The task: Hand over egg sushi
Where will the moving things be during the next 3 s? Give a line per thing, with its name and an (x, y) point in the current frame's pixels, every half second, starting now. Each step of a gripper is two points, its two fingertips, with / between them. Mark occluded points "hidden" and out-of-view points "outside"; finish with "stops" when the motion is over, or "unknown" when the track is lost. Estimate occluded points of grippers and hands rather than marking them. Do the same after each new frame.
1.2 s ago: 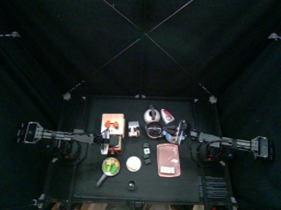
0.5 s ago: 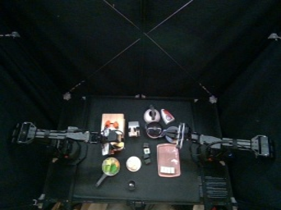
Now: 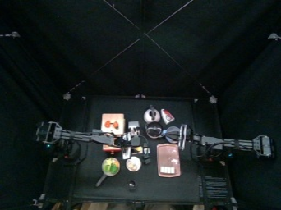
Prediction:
egg sushi: (139, 149) (144, 149) (150, 148) (155, 148) stops
left gripper: (140, 146)/(140, 152) (146, 146)/(146, 152) (152, 146)/(151, 151) (156, 146)/(156, 151) stops
right gripper: (168, 142)/(169, 132) (165, 145)/(166, 136) (163, 149)/(163, 139) (160, 151)/(160, 141) (159, 152)/(159, 142) stops

